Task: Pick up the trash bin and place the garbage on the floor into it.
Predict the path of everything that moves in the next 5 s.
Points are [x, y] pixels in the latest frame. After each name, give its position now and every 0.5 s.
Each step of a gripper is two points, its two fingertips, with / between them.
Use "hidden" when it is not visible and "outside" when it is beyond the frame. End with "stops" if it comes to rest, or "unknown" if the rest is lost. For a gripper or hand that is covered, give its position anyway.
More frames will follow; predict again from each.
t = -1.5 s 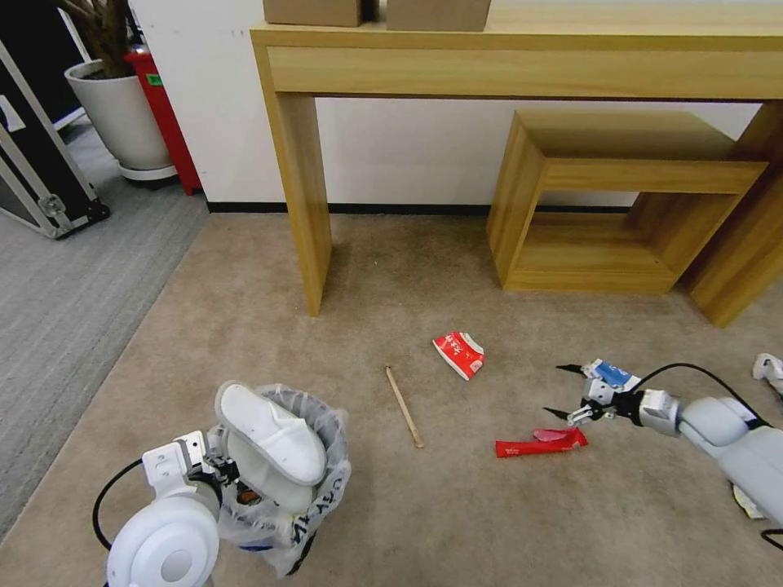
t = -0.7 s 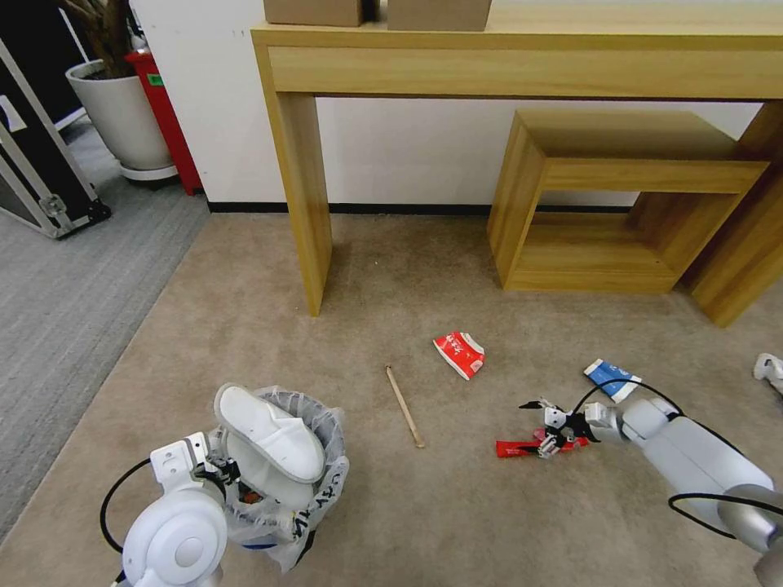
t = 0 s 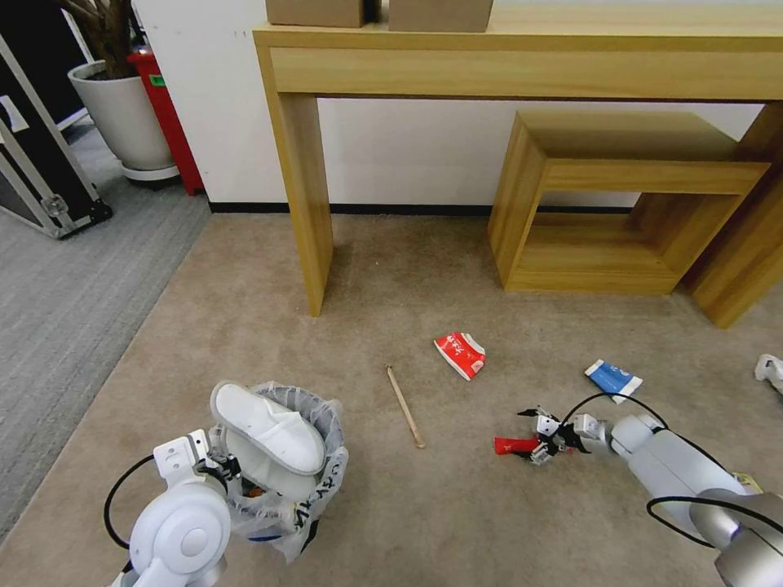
trash bin with plastic liner: [279, 468] [278, 468] [277, 467] [276, 467] [277, 465] [280, 461] [282, 456] [283, 450] [288, 440] [294, 429] [298, 424]
long red wrapper: [541, 443] [539, 442] [537, 441] [535, 441] [534, 440] [511, 421] [458, 383] [405, 345] [342, 351] [277, 368] [281, 380]
robot's left gripper: [220, 463]/[220, 463] [220, 462]/[220, 462] [219, 463]/[219, 463] [217, 462]/[217, 461] [217, 460]/[217, 460] [220, 456]/[221, 456] [221, 452]/[221, 452] [225, 439]/[225, 439] [234, 422]/[234, 422] [240, 419]/[240, 419] [251, 414]/[251, 414]
robot's right gripper: [520, 413]/[514, 451] [526, 420]/[521, 455] [520, 431]/[515, 460] [512, 436]/[508, 457] [502, 449]/[502, 449] [498, 441]/[498, 441] [486, 363]/[486, 363] [377, 325]/[376, 325] [281, 348]/[281, 349] [223, 368]/[223, 369] [249, 380]/[249, 381]

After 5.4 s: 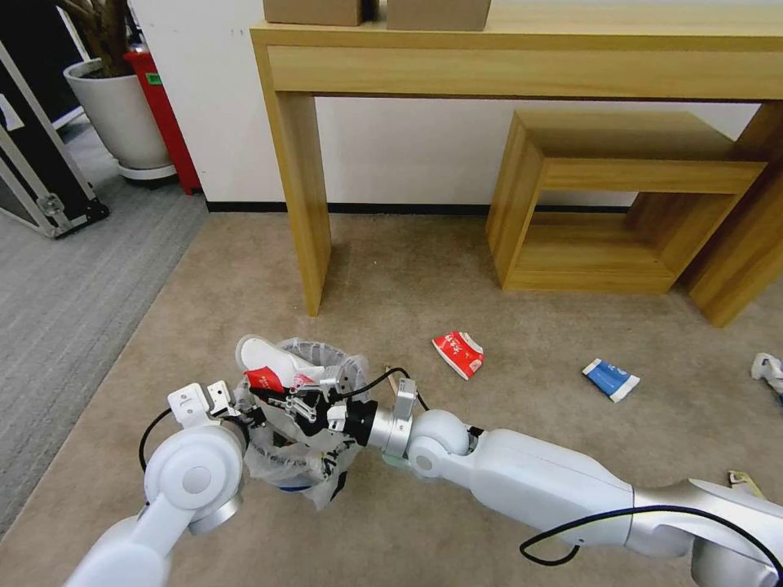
trash bin with plastic liner: [301, 421] [305, 424] [305, 423] [300, 419] [297, 417] [299, 420] [302, 424] [305, 425] [310, 427] [314, 430] [314, 433]
long red wrapper: [297, 389] [283, 400] [282, 399] [274, 399] [271, 396] [274, 398] [278, 401] [281, 402] [285, 404] [290, 407] [291, 409]
robot's right gripper: [254, 386]/[253, 386] [261, 374]/[246, 395] [283, 321]/[253, 358] [374, 264]/[341, 286] [422, 315]/[387, 329] [420, 366]/[386, 381] [425, 386]/[391, 401] [426, 390]/[392, 404] [417, 392]/[384, 406] [420, 394]/[388, 410] [414, 397]/[393, 407]

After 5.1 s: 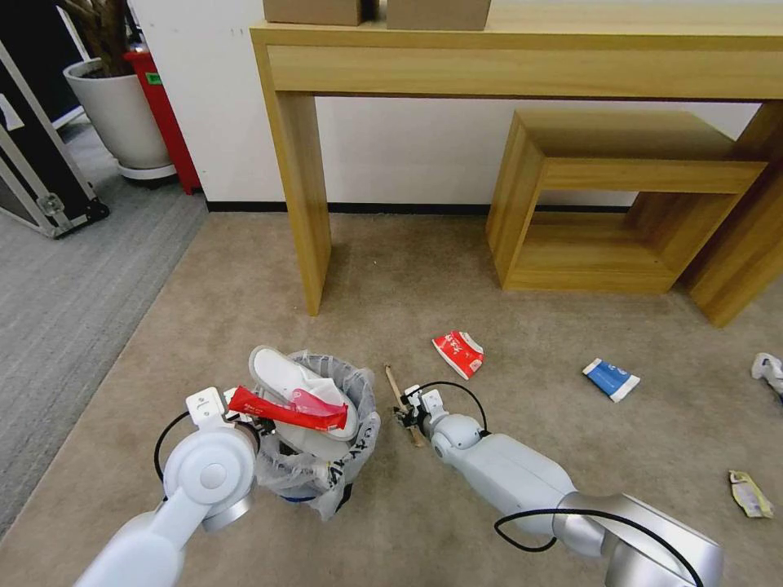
long red wrapper: [291, 410] [295, 410] [298, 409] [298, 409] [298, 412] [306, 422] [306, 429] [304, 429] [306, 429] [307, 430] [306, 422]
wooden stick: [404, 406] [401, 403] [398, 399] [390, 345] [319, 328] [288, 332] [290, 369] [294, 392] [300, 394] [301, 398] [312, 404]
robot's right gripper: [411, 399]/[394, 407] [403, 406]/[400, 408] [397, 402]/[397, 402] [393, 360]/[393, 360] [329, 317]/[329, 318] [283, 347]/[283, 347] [304, 386]/[304, 386] [293, 408]/[293, 408] [303, 402]/[295, 408] [314, 389]/[283, 411] [339, 345]/[296, 370]

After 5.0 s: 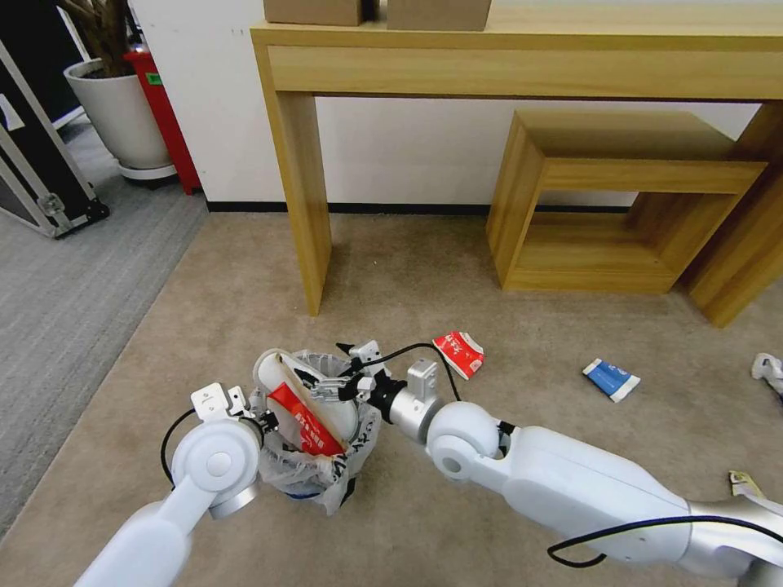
trash bin with plastic liner: [317, 430] [318, 429] [319, 427] [323, 429] [332, 429] [329, 434] [327, 438] [327, 439] [328, 441] [327, 445] [317, 449]
long red wrapper: [306, 422] [308, 420] [310, 418] [313, 420] [319, 421] [317, 427] [315, 430] [316, 431] [316, 433] [314, 439] [305, 442]
wooden stick: [312, 404] [314, 403] [317, 402] [321, 405] [328, 405] [326, 411] [325, 415] [325, 416] [325, 418] [323, 423] [313, 427]
crushed red paper cup: [460, 353] [460, 353] [460, 353] [460, 353] [460, 353] [460, 360] [465, 397] [469, 430] [461, 444] [426, 438] [422, 437]
robot's left gripper: [263, 422]/[263, 422] [259, 421]/[259, 420] [265, 416]/[265, 415] [271, 416]/[271, 416] [276, 413]/[276, 413] [272, 418]/[272, 418] [271, 421]/[272, 421] [272, 419]/[272, 419] [273, 422]/[273, 422] [270, 428]/[270, 428] [262, 434]/[262, 434]
robot's right gripper: [339, 345]/[296, 370] [413, 287]/[369, 296] [539, 320]/[492, 318] [623, 367]/[566, 360] [639, 400]/[574, 389] [620, 403]/[556, 392] [610, 400]/[548, 392] [598, 396]/[538, 389] [599, 390]/[539, 386] [597, 387]/[537, 382] [578, 380]/[522, 380]

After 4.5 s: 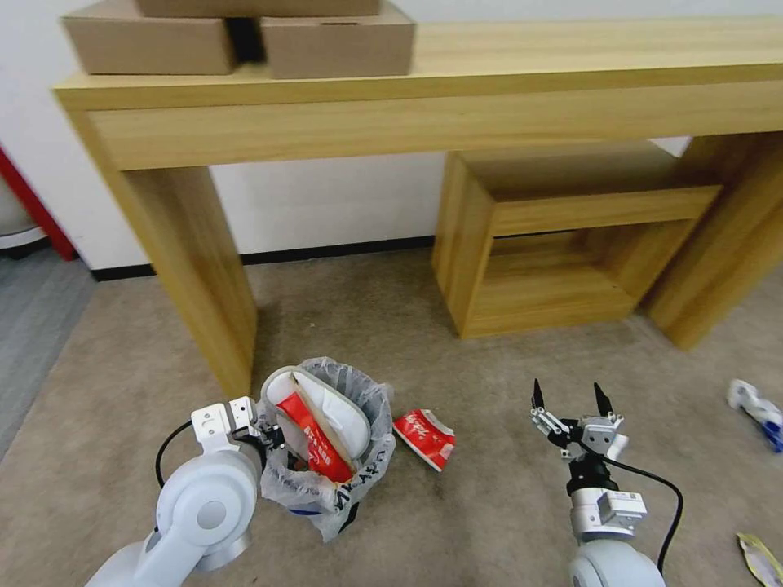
trash bin with plastic liner: [327, 445] [317, 449] [307, 452] [299, 450] stops
long red wrapper: [314, 439] [305, 442] [296, 445] [285, 442] stops
wooden stick: [323, 423] [313, 427] [303, 432] [294, 428] stops
crushed red paper cup: [426, 438] [422, 437] [418, 437] [418, 437] [418, 437] [418, 437] [418, 437] [416, 437] [419, 426] [423, 414] [427, 401]
robot's left gripper: [270, 428]/[270, 428] [262, 434]/[262, 434] [248, 438]/[249, 438] [237, 437]/[237, 436] [233, 443]/[233, 443] [233, 438]/[233, 438] [232, 441]/[232, 441] stops
robot's right gripper: [597, 387]/[537, 382] [578, 380]/[522, 380] [545, 356]/[495, 362] [495, 355]/[453, 372] [471, 362]/[437, 381] [454, 402]/[423, 425] [448, 410]/[418, 435] [430, 418]/[404, 439] [422, 418]/[411, 426] [428, 407]/[428, 407] [432, 389]/[432, 389]

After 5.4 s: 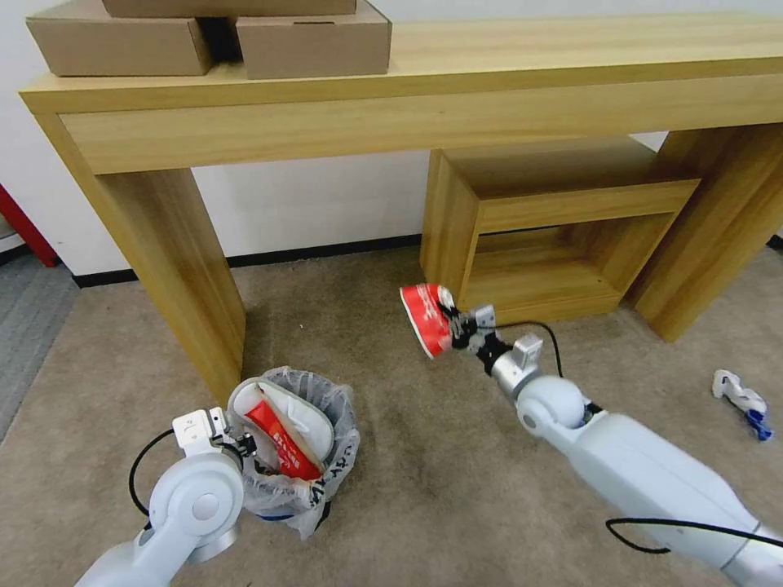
trash bin with plastic liner: [297, 450] [297, 450] [295, 449] [294, 450] [297, 451] [298, 449] [298, 449] [298, 449] [300, 449] [303, 452] [308, 463]
long red wrapper: [285, 443] [285, 443] [283, 440] [279, 440] [280, 439] [289, 433] [295, 431] [297, 434] [299, 434] [302, 436] [308, 449]
wooden stick: [292, 430] [292, 430] [290, 428] [288, 429] [290, 429] [301, 422] [305, 418] [307, 421] [309, 422] [312, 424] [319, 434]
crushed red paper cup: [429, 318] [377, 303] [327, 377] [307, 445] [297, 448] [310, 427] [313, 413] [309, 434] [312, 438] [317, 440] [323, 455]
robot's left gripper: [236, 442]/[237, 441] [239, 441]/[239, 441] [236, 440]/[236, 440] [236, 443]/[236, 443] [241, 445]/[241, 445] [242, 445]/[242, 445] [243, 448]/[243, 448] [243, 449]/[243, 449] [244, 447]/[244, 447] [247, 445]/[247, 445] [251, 451]/[252, 451]
robot's right gripper: [441, 314]/[441, 314] [394, 282]/[394, 282] [338, 356]/[338, 356] [314, 423]/[314, 423] [305, 433]/[305, 433] [318, 408]/[298, 424] [338, 384]/[297, 413] [318, 404]/[276, 437] [341, 356]/[297, 381] [460, 306]/[415, 317] [527, 355]/[479, 361]

